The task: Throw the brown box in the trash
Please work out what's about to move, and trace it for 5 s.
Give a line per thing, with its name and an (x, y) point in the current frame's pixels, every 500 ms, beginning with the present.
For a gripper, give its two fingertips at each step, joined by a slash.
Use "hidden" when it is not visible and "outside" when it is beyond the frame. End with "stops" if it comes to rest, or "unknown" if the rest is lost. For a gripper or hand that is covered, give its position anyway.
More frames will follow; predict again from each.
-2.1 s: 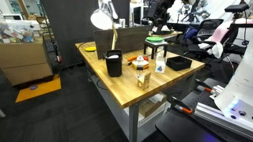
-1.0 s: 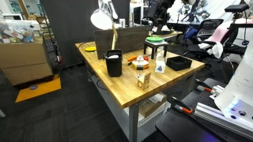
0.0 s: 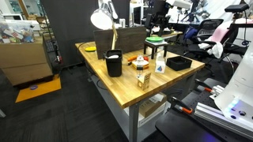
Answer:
gripper: (159, 36)/(148, 37) (158, 36)/(147, 37) (156, 36)/(145, 37) (153, 40)/(142, 41) (152, 41)/(141, 42) (153, 42)/(141, 43) (152, 45)/(140, 47) (153, 47)/(142, 50) (152, 49)/(141, 51) (152, 49)/(141, 52) (152, 55)/(141, 58)

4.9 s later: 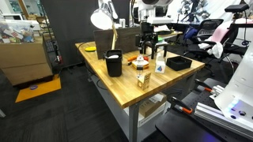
small brown carton box: (144, 81) (144, 81) (144, 81) (144, 81) (144, 81) (146, 81) (147, 80) (145, 81) (140, 78) (137, 73) (135, 65)
gripper: (152, 51)/(142, 54) (150, 69)/(139, 72) (150, 78)/(139, 82) (149, 79)/(138, 83) (149, 80)/(138, 83) (153, 79)/(141, 82) (153, 80)/(142, 82) (148, 81)/(143, 82) (142, 79)/(141, 79) (139, 73)/(139, 73) (137, 62)/(136, 62)

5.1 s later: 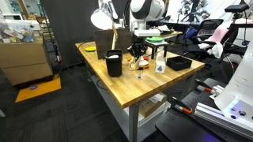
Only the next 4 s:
small brown carton box: (135, 63) (133, 61) (131, 59) (127, 48) (121, 45) (116, 47) (116, 52) (115, 55) (114, 57)
gripper: (137, 63)/(137, 63) (137, 63)/(137, 63) (135, 60)/(135, 60) (129, 47)/(129, 47) (123, 40)/(123, 41) (118, 46)/(118, 46) (119, 49)/(116, 50) stops

